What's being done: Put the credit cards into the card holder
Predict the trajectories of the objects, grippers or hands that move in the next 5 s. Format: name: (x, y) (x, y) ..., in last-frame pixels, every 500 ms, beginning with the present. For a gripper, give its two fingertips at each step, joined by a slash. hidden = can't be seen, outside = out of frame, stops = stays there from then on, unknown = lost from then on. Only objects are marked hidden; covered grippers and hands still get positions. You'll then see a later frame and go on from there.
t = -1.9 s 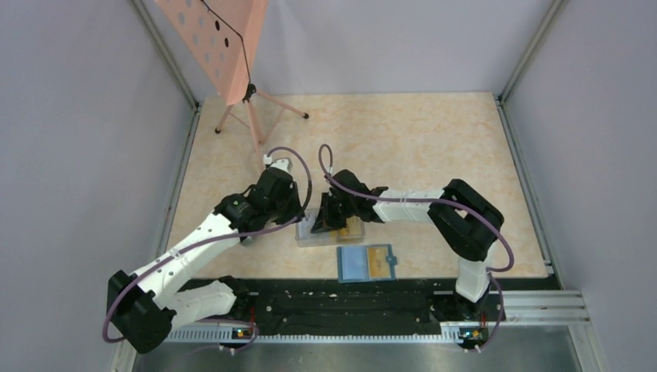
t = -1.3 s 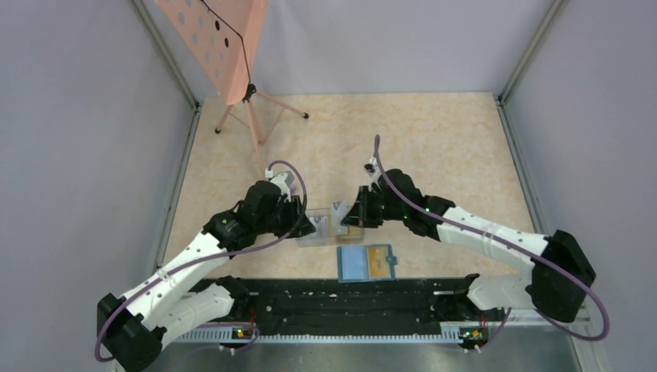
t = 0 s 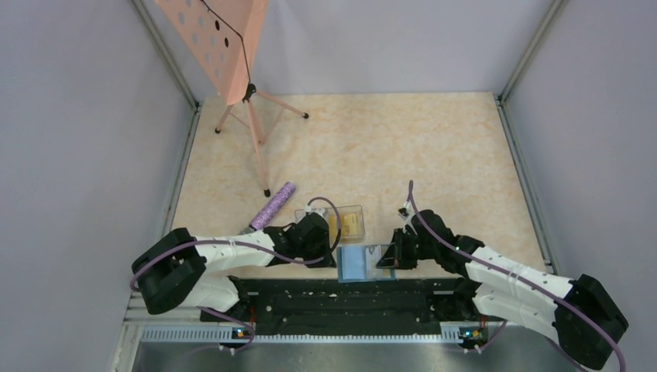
blue card holder: (366, 263) (368, 263) (369, 264) (370, 264) (371, 264) (374, 263) (377, 262) (384, 262) (384, 264) (381, 266) (379, 266)
robot's left gripper: (335, 265)/(335, 265) (339, 264)/(339, 264) (341, 263)/(341, 263) (341, 263)/(341, 263) (342, 264)/(342, 264) (344, 264)/(344, 264) (349, 264)/(349, 264) (352, 263)/(352, 263) stops

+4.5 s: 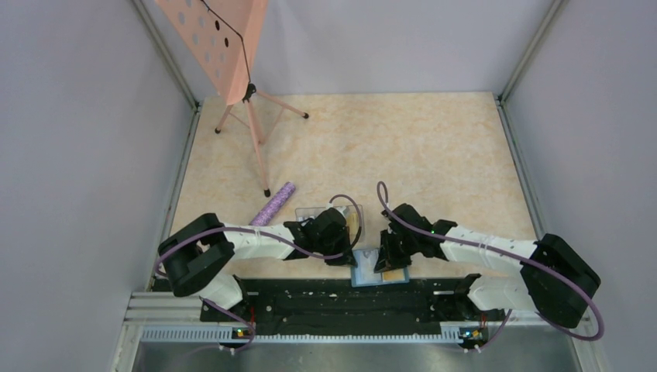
blue card holder: (381, 266) (379, 266) (378, 266) (382, 267) (383, 266) (380, 266) (368, 263) (366, 262) (375, 266) stops
silver credit card: (372, 263) (367, 263) (366, 265) (371, 267) (372, 266) (371, 262) (362, 260) (366, 261) (379, 264) (383, 265) (387, 266)
robot's left gripper: (356, 264)/(356, 264) (356, 264)/(356, 264) (355, 264)/(355, 264) (347, 264)/(352, 263) (356, 261)/(362, 260) (363, 262)/(370, 262) (362, 260)/(362, 260) (359, 258)/(367, 258) (378, 265)/(387, 265) (390, 267)/(399, 267) (381, 243)/(389, 243)
robot's right gripper: (375, 270)/(376, 270) (370, 268)/(370, 269) (369, 269)/(372, 269) (365, 265)/(383, 265) (376, 266)/(378, 266) (377, 270)/(377, 270) (375, 266)/(379, 266) (382, 254)/(387, 255) (389, 254)/(395, 254) (394, 246)/(402, 247) (379, 230)/(392, 231)

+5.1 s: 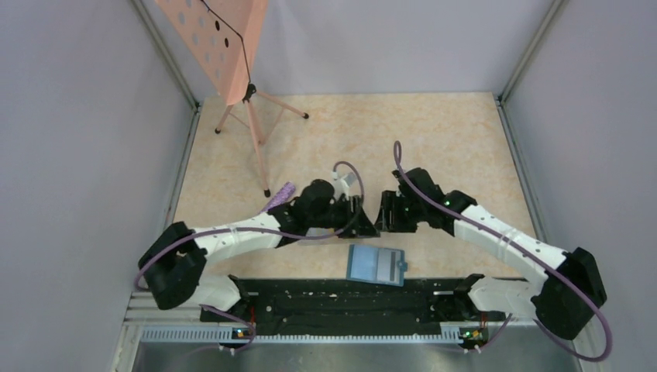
robot's left gripper: (372, 234)/(379, 233) (304, 211)/(313, 207) (302, 228)/(312, 225) (305, 231)/(316, 228) (310, 230)/(319, 229) (315, 225)/(322, 223) (320, 227)/(327, 225) (318, 229)/(328, 226) (312, 222)/(323, 218) (308, 223)/(318, 219) (311, 224)/(311, 224)
robot's right gripper: (374, 228)/(387, 229) (335, 220)/(342, 220) (333, 230)/(333, 230) (328, 231)/(328, 231) (326, 230)/(326, 230) (327, 231)/(327, 231) (325, 232)/(326, 232) (326, 233)/(326, 233) (322, 229)/(323, 229) stops

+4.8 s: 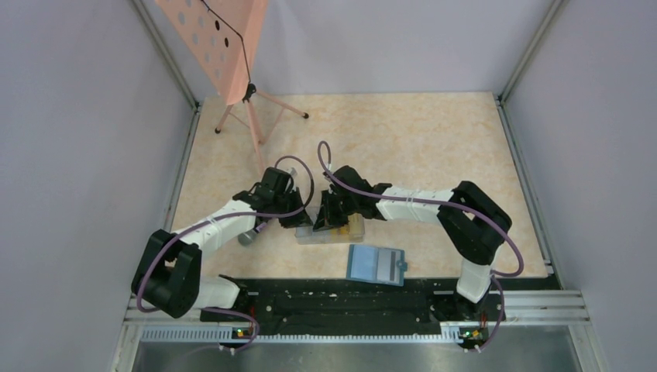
robot's left gripper: (311, 223)/(311, 223) (309, 228)/(314, 226) (308, 230)/(316, 228) (312, 229)/(319, 226) (322, 222)/(327, 220) (310, 222)/(318, 220) (313, 227)/(321, 226) (315, 226)/(322, 224) (321, 222)/(327, 220) (331, 223)/(337, 221) (322, 230)/(330, 228)
robot's right gripper: (314, 230)/(314, 230) (329, 225)/(330, 225) (331, 232)/(331, 232) stops

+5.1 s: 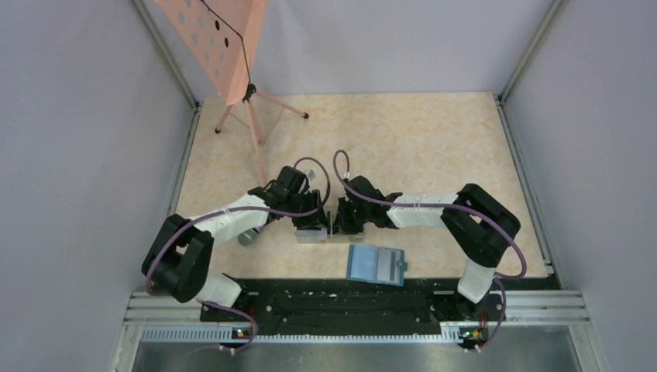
clear plastic box: (330, 224) (330, 224) (330, 224) (330, 224) (330, 224) (330, 224) (330, 224) (330, 224) (330, 224) (330, 217) (330, 210)
silver credit card: (321, 225) (317, 225) (314, 224) (312, 222) (325, 223) (347, 226) (360, 242) (373, 260) (385, 275) (388, 268) (391, 260)
robot's left gripper: (321, 228)/(329, 226) (314, 219)/(323, 217) (313, 222)/(320, 220) (311, 223)/(311, 223) (324, 211)/(324, 211) (344, 224)/(344, 224) (346, 232)/(348, 231) (344, 253)/(350, 251) (342, 255)/(344, 254) (350, 232)/(353, 232) (350, 254)/(352, 254)
robot's right gripper: (330, 233)/(330, 234) (322, 228)/(322, 228) (318, 228)/(318, 228) (326, 225)/(327, 225) (345, 221)/(360, 223) (352, 231)/(355, 233) (352, 233)/(352, 234) (379, 266)/(380, 266) (386, 278)/(387, 278) (390, 265)/(390, 265) (394, 257)/(394, 257)

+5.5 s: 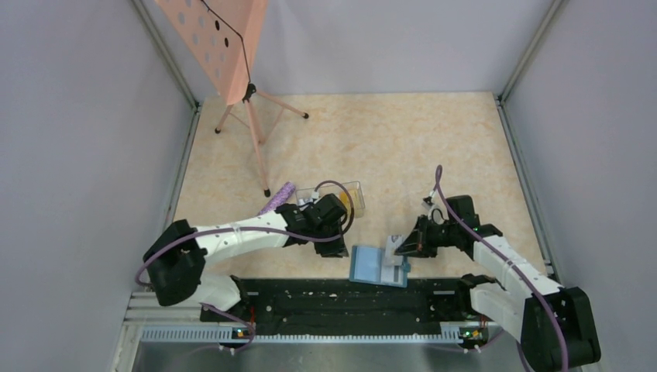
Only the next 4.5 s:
silver credit card: (394, 251) (395, 247) (396, 264) (394, 266) (391, 264) (388, 264) (386, 264) (384, 264) (376, 265) (368, 265)
robot's left gripper: (342, 255)/(347, 254) (331, 270)/(336, 269) (348, 269)/(352, 268) (351, 270)/(354, 269) (353, 271)/(355, 271) (355, 272)/(356, 272) (355, 272)/(356, 272) (342, 267)/(348, 266) stops
robot's right gripper: (395, 252)/(396, 252) (397, 248)/(397, 248) (398, 266)/(399, 266) (394, 272)/(394, 272) (390, 267)/(390, 267) (386, 267)/(386, 267) (381, 270)/(381, 271) (377, 259)/(391, 263) (375, 271)/(384, 272) (368, 275)/(372, 275)

